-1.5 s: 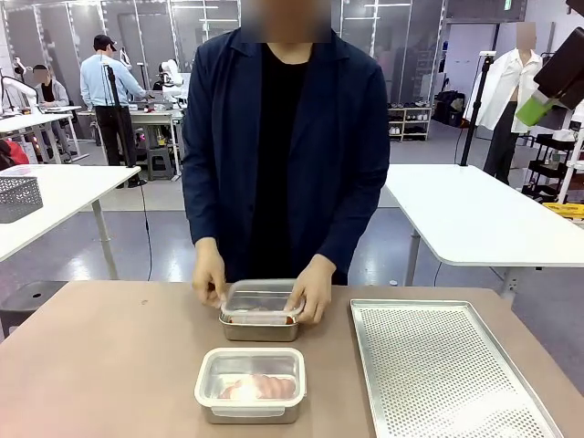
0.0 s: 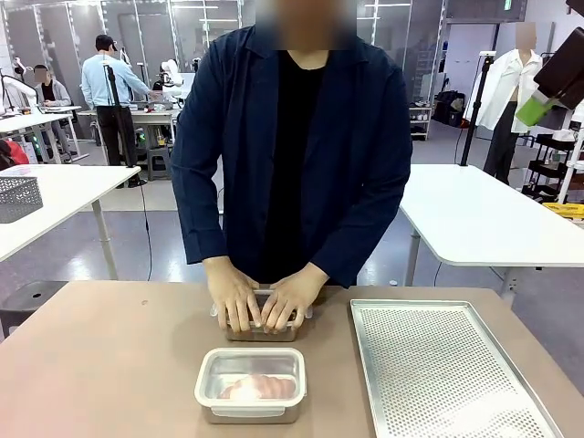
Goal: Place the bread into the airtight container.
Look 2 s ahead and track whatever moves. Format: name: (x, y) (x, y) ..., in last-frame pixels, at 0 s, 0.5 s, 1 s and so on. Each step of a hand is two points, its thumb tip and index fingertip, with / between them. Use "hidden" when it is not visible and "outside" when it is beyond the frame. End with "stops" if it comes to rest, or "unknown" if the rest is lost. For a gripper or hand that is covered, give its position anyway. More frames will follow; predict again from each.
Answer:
human hand on the left: (258, 286)/(258, 326) (242, 306)/(245, 336) (216, 295)/(216, 321) (206, 282)/(200, 297) (197, 283)/(190, 291)
human hand on the right: (271, 287)/(263, 324) (277, 311)/(270, 329) (303, 295)/(313, 314) outside (314, 280)/(320, 287)

